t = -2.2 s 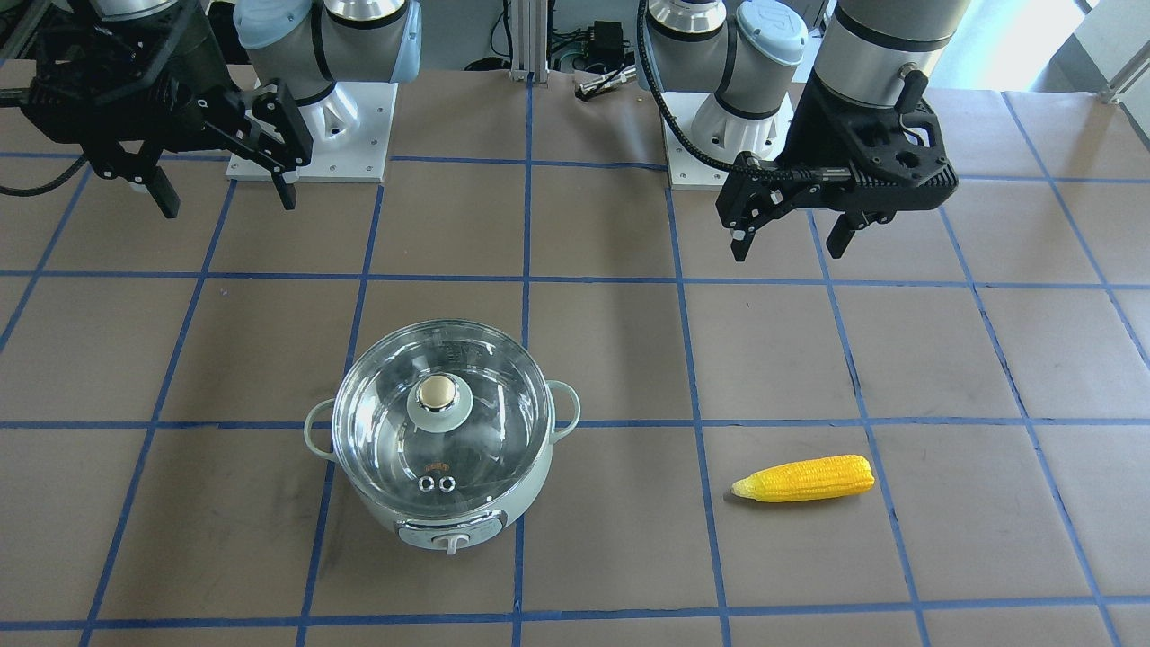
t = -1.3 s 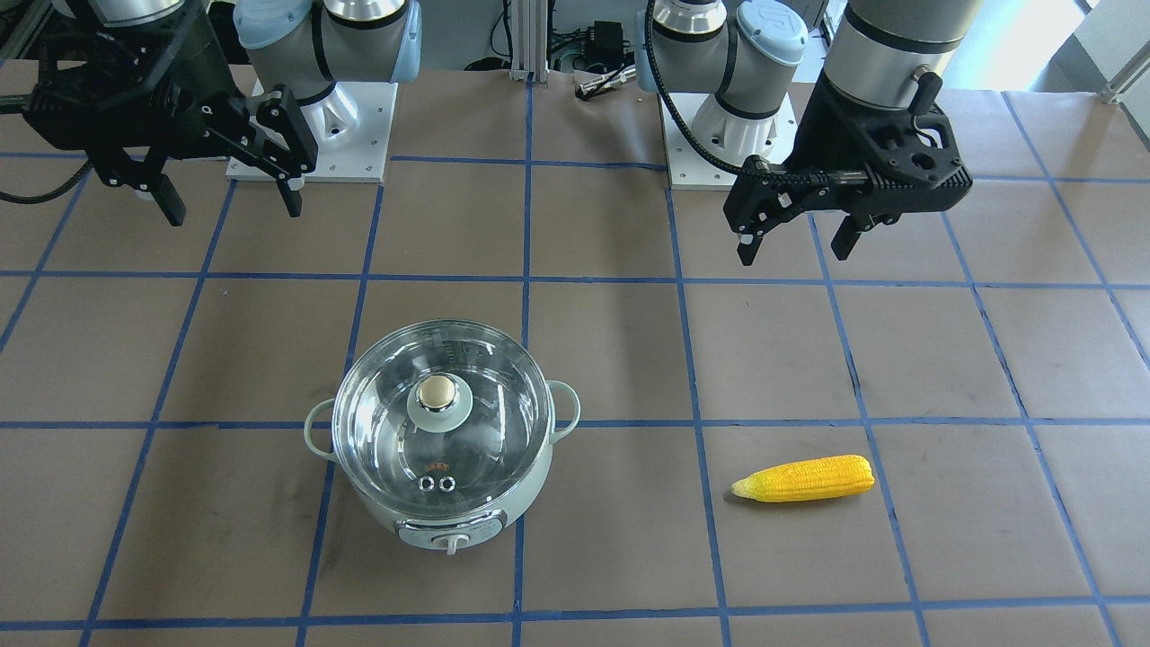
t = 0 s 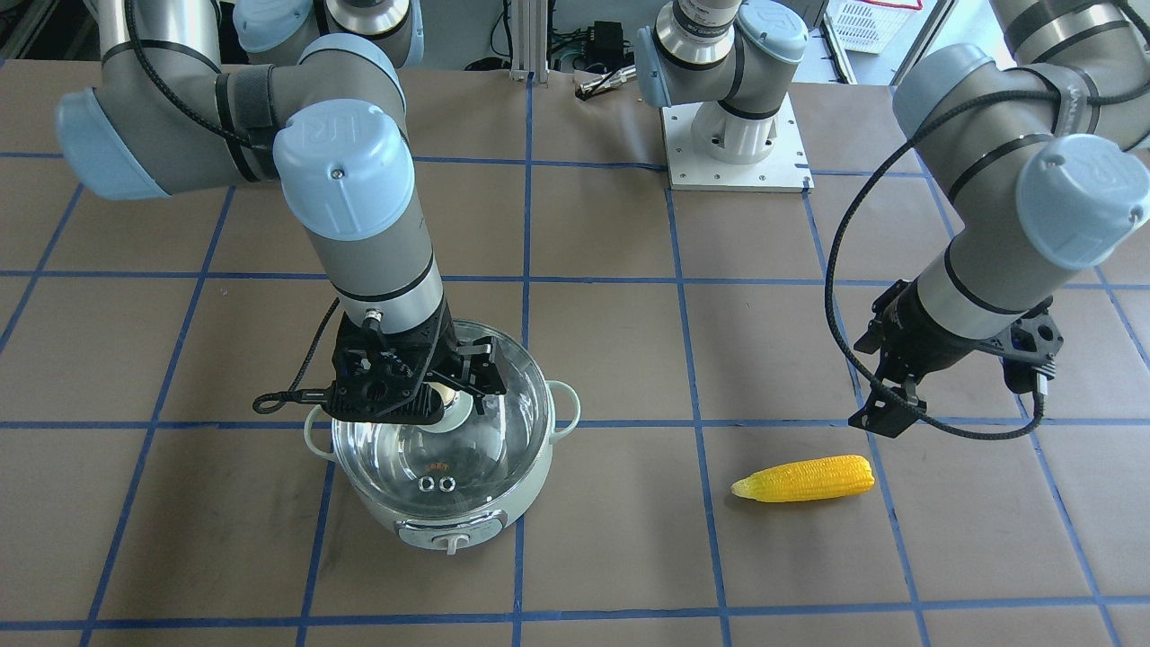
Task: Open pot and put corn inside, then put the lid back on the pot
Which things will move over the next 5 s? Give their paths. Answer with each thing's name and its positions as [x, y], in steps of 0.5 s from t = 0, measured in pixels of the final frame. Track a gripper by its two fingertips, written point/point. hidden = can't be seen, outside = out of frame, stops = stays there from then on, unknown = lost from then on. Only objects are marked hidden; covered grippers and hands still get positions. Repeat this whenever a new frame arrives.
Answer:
glass pot lid: [442, 412] [442, 412] [441, 411] [436, 409] [432, 406] [260, 363] [61, 312] [24, 303] [7, 301] stops
yellow corn cob: [805, 480] [805, 480] [805, 480] [805, 480] [805, 480] [805, 480] [805, 480] [816, 472] [798, 462] [669, 443] [552, 428]
robot's left gripper: [861, 354]/[858, 423] [838, 385]/[841, 455] [832, 423]/[842, 493] [823, 447]/[833, 515] [817, 448]/[826, 515] [822, 448]/[831, 509] [824, 466]/[829, 494] [839, 464]/[847, 491] [824, 428]/[833, 453] [712, 428]/[712, 449] [577, 440]/[568, 459]
robot's right gripper: [478, 403]/[395, 401] [479, 404]/[400, 400] [470, 403]/[411, 400] [462, 403]/[420, 402] [455, 394]/[411, 393] [339, 365]/[290, 367] [89, 292]/[31, 299] [21, 276]/outside stops

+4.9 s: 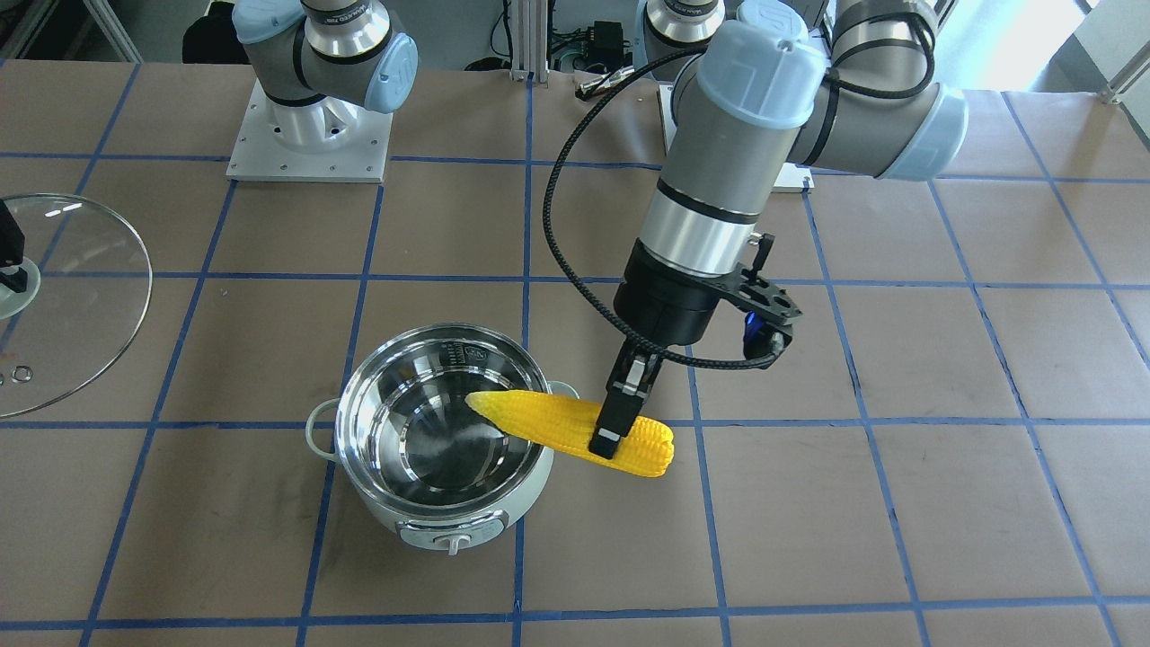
glass pot lid: [7, 306] [7, 306] [7, 306] [7, 306] [7, 306] [12, 306] [31, 309] [124, 322] [240, 355] [365, 397] [433, 416]
yellow corn cob: [573, 430] [490, 425] [436, 419] [432, 428] [446, 448] stops
robot's left gripper: [611, 436]/[604, 455] [509, 436]/[498, 455] [465, 425]/[454, 444] [457, 421]/[446, 440] [465, 394]/[435, 439] [480, 380]/[422, 413] [560, 383]/[484, 398] [713, 368]/[631, 371] [772, 356]/[687, 355] [800, 373]/[715, 372] [838, 365]/[759, 363]
robot's right gripper: [23, 285]/outside [23, 284]/outside [22, 284]/outside [23, 284]/outside [23, 284]/outside [23, 284]/outside [38, 285]/outside [128, 293]/[72, 298] [265, 342]/[213, 344] [412, 396]/[365, 397] [454, 401]/[409, 401]

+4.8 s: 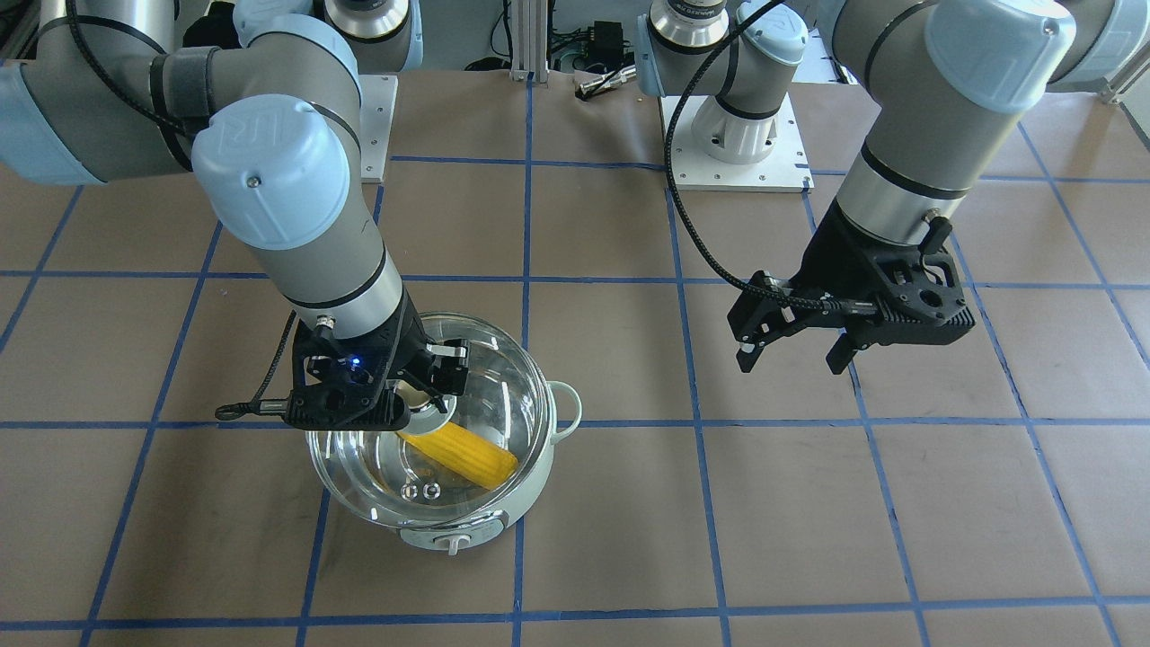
robot's left gripper: [826, 369]/[744, 368] [846, 363]/[767, 363] [869, 358]/[790, 362] [864, 325]/[785, 329] [869, 292]/[787, 295] [849, 281]/[764, 282] stops
robot's right gripper: [441, 401]/[396, 402] [462, 397]/[418, 398] [464, 396]/[421, 397] [462, 396]/[419, 397] [462, 395]/[419, 396] [461, 396]/[419, 397] [461, 398]/[419, 399] [462, 398]/[419, 399] [472, 400]/[405, 401] [423, 389]/[334, 391] [295, 272]/[192, 275]

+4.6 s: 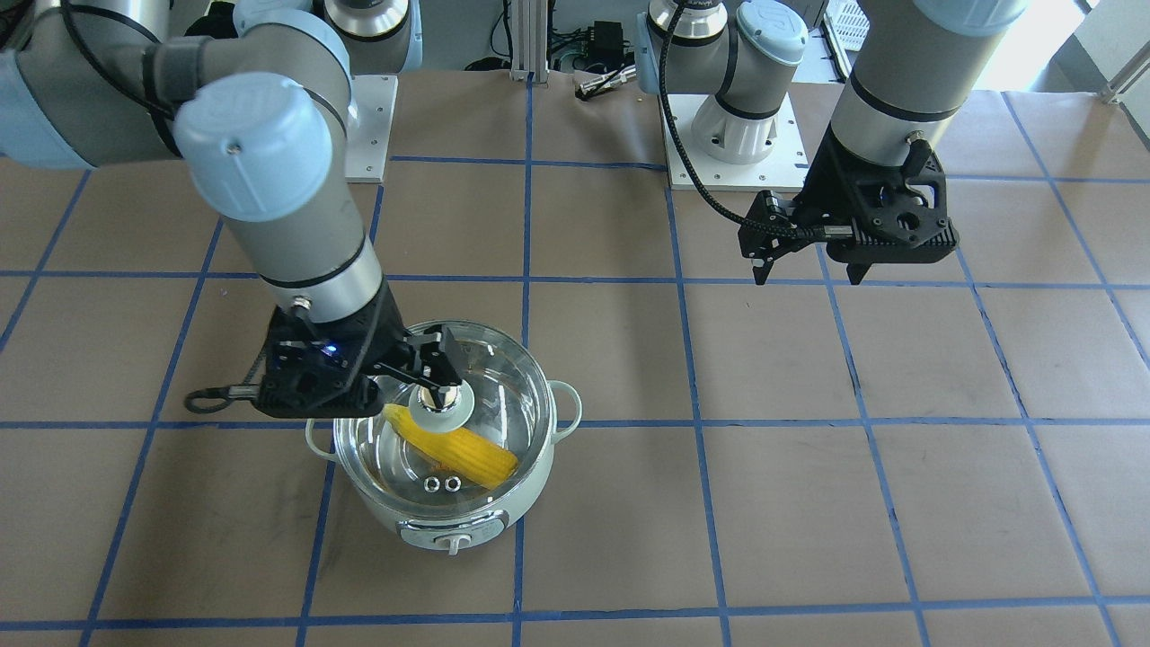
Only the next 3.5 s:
robot's right gripper: [388, 365]/[296, 367] [280, 254]/[176, 258] [291, 232]/[187, 238] stops

